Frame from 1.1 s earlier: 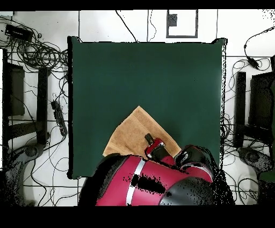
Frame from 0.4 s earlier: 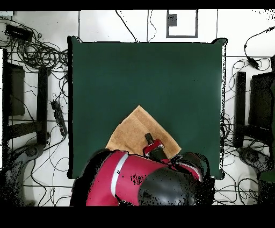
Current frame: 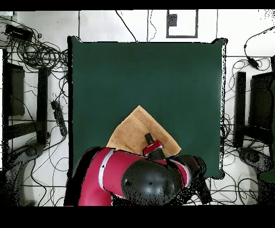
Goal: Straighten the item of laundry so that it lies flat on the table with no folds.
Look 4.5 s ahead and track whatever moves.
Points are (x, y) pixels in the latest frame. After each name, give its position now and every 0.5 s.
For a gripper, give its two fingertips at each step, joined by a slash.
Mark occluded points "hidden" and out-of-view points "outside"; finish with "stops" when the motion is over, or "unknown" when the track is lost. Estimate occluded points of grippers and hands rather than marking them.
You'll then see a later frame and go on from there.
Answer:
tan square towel: (141, 150) (141, 150) (141, 150) (143, 143) (148, 128) (153, 116) stops
robot gripper: (146, 135)/(150, 133) (146, 135)/(150, 133) (146, 134)/(150, 133) (150, 128)/(153, 127) (158, 114)/(161, 113) (166, 100)/(169, 99) (165, 103)/(168, 102) (162, 121)/(166, 120) (166, 135)/(170, 134) (169, 140)/(173, 139)

